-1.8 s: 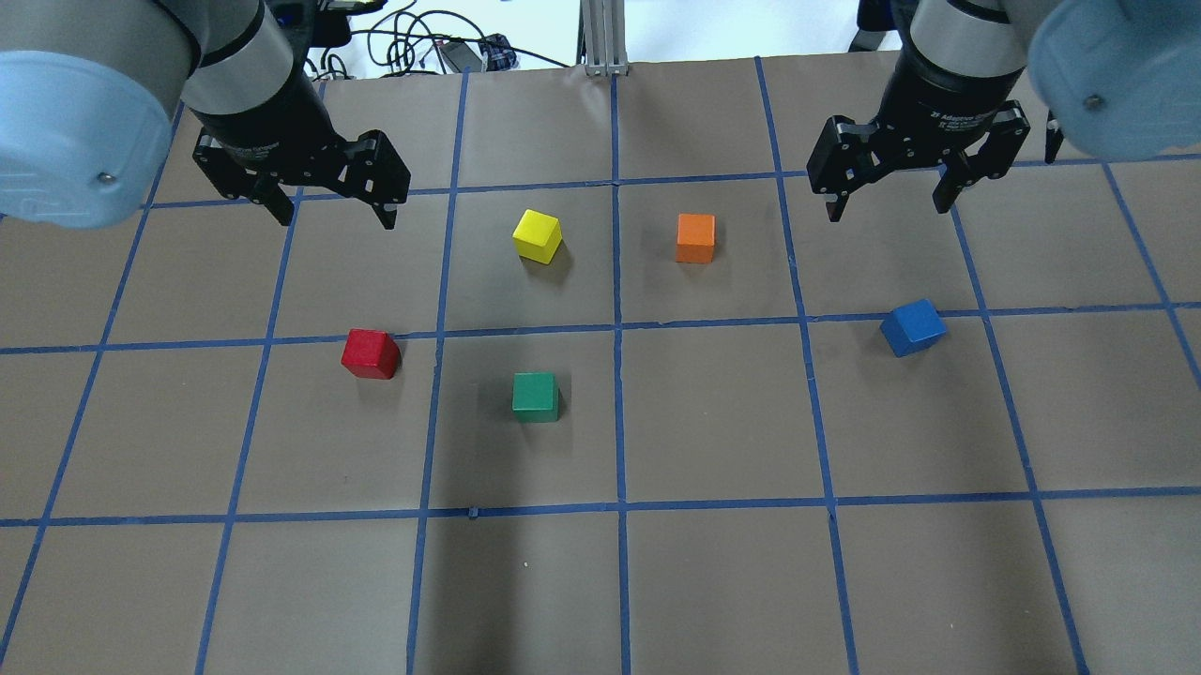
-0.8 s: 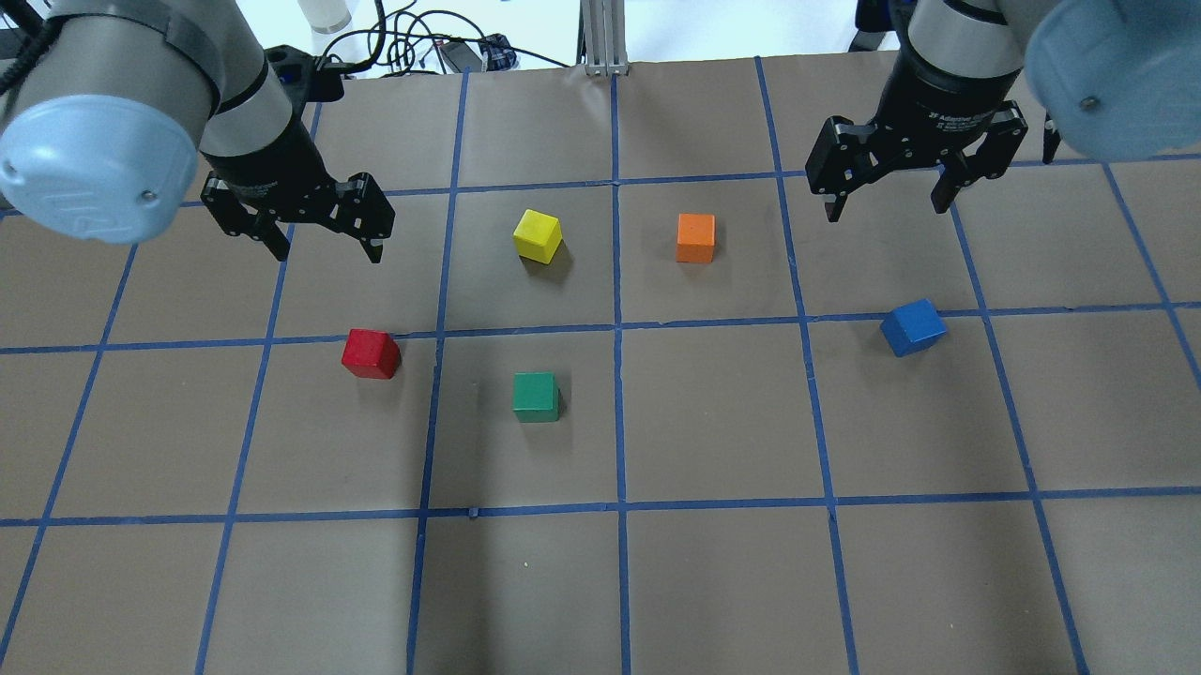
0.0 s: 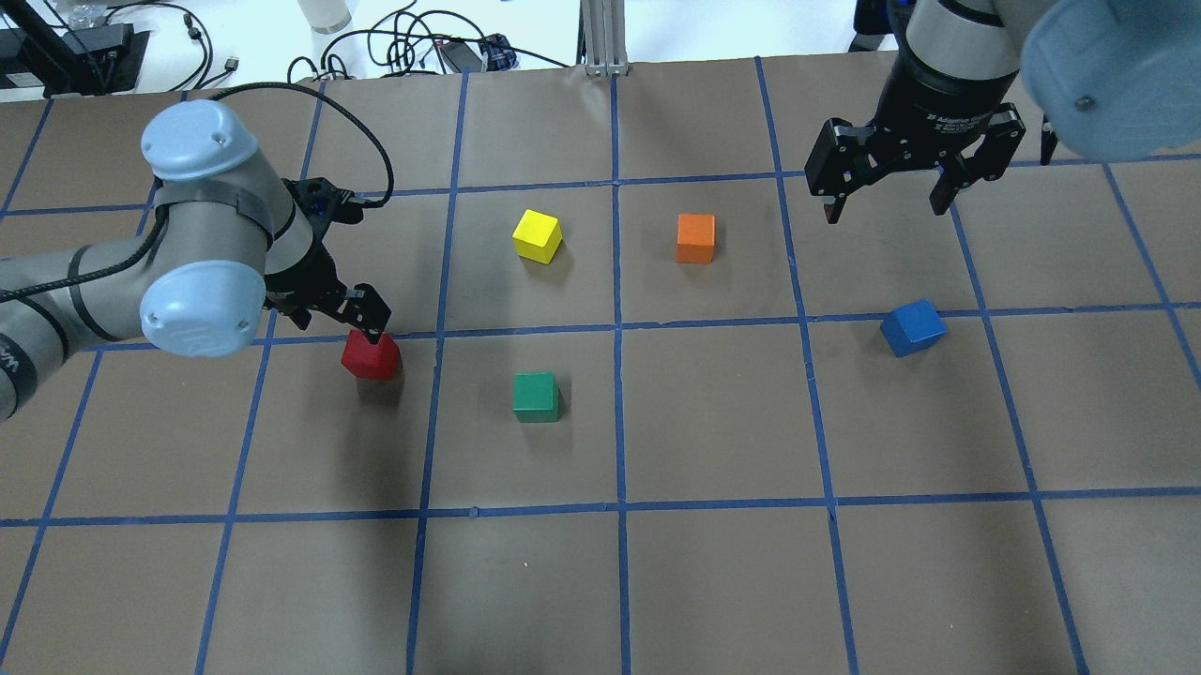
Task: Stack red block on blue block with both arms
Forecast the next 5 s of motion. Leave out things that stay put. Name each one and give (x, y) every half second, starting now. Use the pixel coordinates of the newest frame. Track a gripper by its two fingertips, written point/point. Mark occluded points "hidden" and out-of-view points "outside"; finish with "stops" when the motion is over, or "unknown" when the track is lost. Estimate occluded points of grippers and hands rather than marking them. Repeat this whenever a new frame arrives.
red block: (370, 354) (370, 354) (419, 330) (473, 304) (533, 284) (597, 298) (608, 308) stops
robot's left gripper: (306, 321)/(372, 333) (325, 337)/(387, 349) (339, 335)/(378, 343) (371, 284)/(410, 288) (514, 273)/(555, 273) (578, 288)/(617, 287) (583, 295)/(624, 295) (529, 257)/(598, 252) (391, 239)/(470, 241) (319, 241)/(410, 246) (300, 207)/(392, 208)
robot's right gripper: (833, 216)/(930, 208) (833, 217)/(929, 208) (834, 217)/(930, 207) (834, 218)/(930, 207) (833, 218)/(929, 209) (832, 228)/(927, 220) (831, 230)/(927, 221) (832, 228)/(927, 219) (830, 226)/(926, 217) (810, 210)/(901, 202) (723, 214)/(805, 208)

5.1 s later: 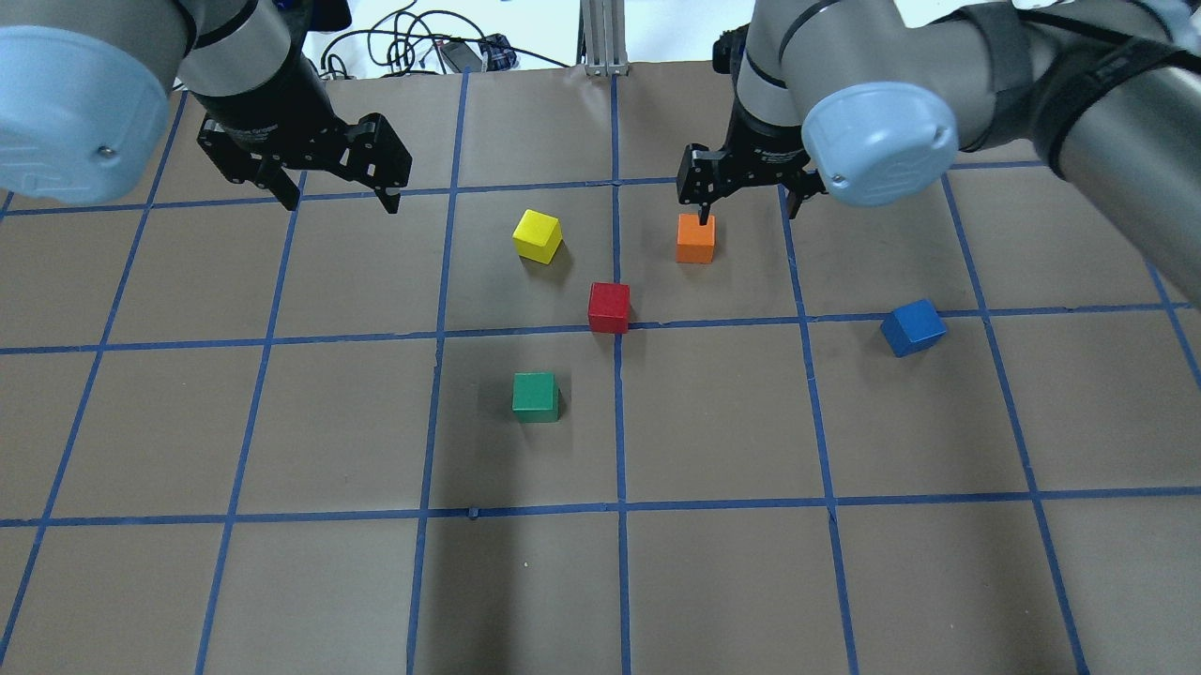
red block: (608, 308) (608, 308) (608, 308) (608, 308) (607, 308) (616, 299) (651, 266) (742, 271) (836, 279) (915, 286) (925, 290)
robot's right gripper: (705, 217)/(785, 212) (634, 235)/(707, 237) (586, 265)/(654, 271) (573, 293)/(638, 297) (576, 305)/(638, 310) (590, 307)/(627, 311) (627, 271)/(669, 276) (750, 256)/(796, 256) (853, 287)/(897, 281) (893, 295)/(932, 284) (901, 299)/(938, 287)

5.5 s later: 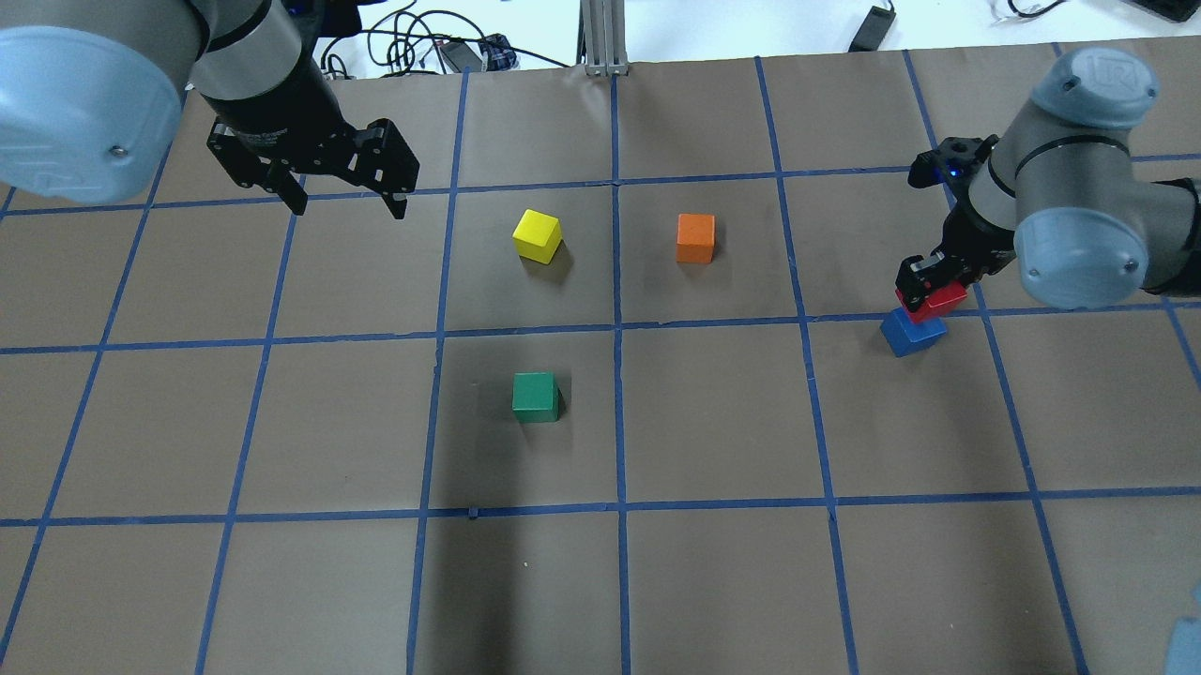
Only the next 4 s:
robot's right gripper: (911, 303)/(948, 291) (909, 303)/(947, 291) (909, 305)/(947, 294) (912, 310)/(953, 297) (919, 313)/(967, 298) (921, 314)/(993, 297) (899, 272)/(985, 265) (828, 251)/(920, 247) (834, 236)/(931, 233)

